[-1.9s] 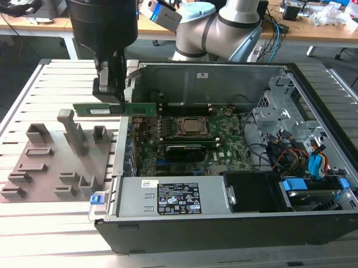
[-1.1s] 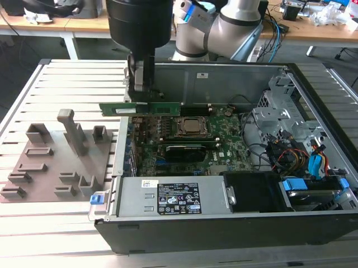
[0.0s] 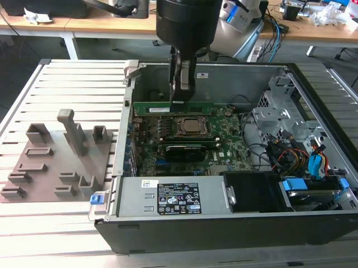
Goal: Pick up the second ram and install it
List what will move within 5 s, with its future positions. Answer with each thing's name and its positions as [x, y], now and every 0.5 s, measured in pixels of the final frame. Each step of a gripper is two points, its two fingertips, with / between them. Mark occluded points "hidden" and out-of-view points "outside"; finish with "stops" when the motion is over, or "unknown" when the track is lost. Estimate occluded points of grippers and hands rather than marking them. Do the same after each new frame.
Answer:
green RAM stick: [173, 109] [186, 109] [193, 108] [193, 106] [193, 104] [193, 103] [193, 103] [194, 104] [198, 104] stops
gripper: [172, 116]/[173, 118] [183, 116]/[183, 117] [193, 115]/[193, 117] [193, 115]/[194, 117] [193, 110]/[193, 111] [193, 109]/[193, 111] [192, 110]/[193, 112] [194, 111]/[194, 112] [198, 110]/[198, 112] stops

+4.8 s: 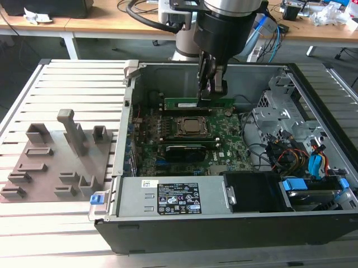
green RAM stick: [199, 104] [200, 107] [200, 110] [200, 113] [200, 116] [199, 118] [199, 120] [199, 121] [198, 123] [198, 124] [197, 126]
gripper: [199, 110]/[199, 111] [200, 111]/[201, 113] [201, 116]/[201, 117] [200, 119]/[200, 120] [200, 121]/[200, 123] [200, 123]/[200, 125] [200, 125]/[200, 126] [200, 127]/[200, 128] [200, 128]/[200, 129] [199, 129]/[200, 131] [199, 132]/[200, 133]

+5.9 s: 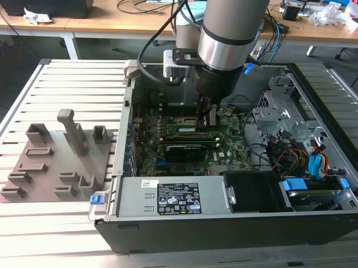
green RAM stick: [196, 129] [195, 126] [194, 125] [193, 128] [193, 130] [192, 132] [191, 133] [190, 135] stops
gripper: [199, 135]/[199, 136] [197, 130]/[197, 132] [196, 128]/[196, 129] [195, 133]/[196, 134] [195, 136]/[195, 137] [195, 136]/[195, 137] [193, 137]/[193, 138] [192, 140]/[192, 141] stops

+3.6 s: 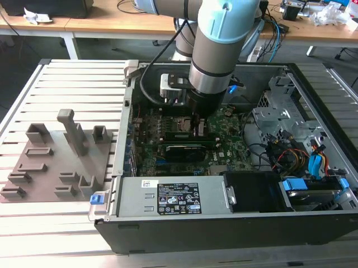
gripper: [192, 140]/[192, 142] [192, 141]/[192, 143] [191, 142]/[191, 143] [191, 142]/[191, 144] [191, 143]/[191, 144] [191, 144]/[191, 145] [191, 142]/[191, 146] [191, 137]/[192, 141] [191, 134]/[191, 134] stops

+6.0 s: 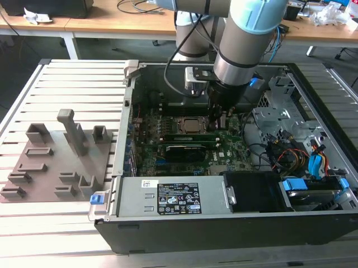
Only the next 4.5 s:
gripper: [209, 134]/[209, 135] [209, 137]/[209, 137] [210, 139]/[210, 139] [210, 140]/[210, 140] [201, 138]/[201, 138] [183, 138]/[183, 138] [175, 140]/[175, 140] [181, 137]/[181, 137] [189, 131]/[189, 131] [190, 123]/[190, 123]

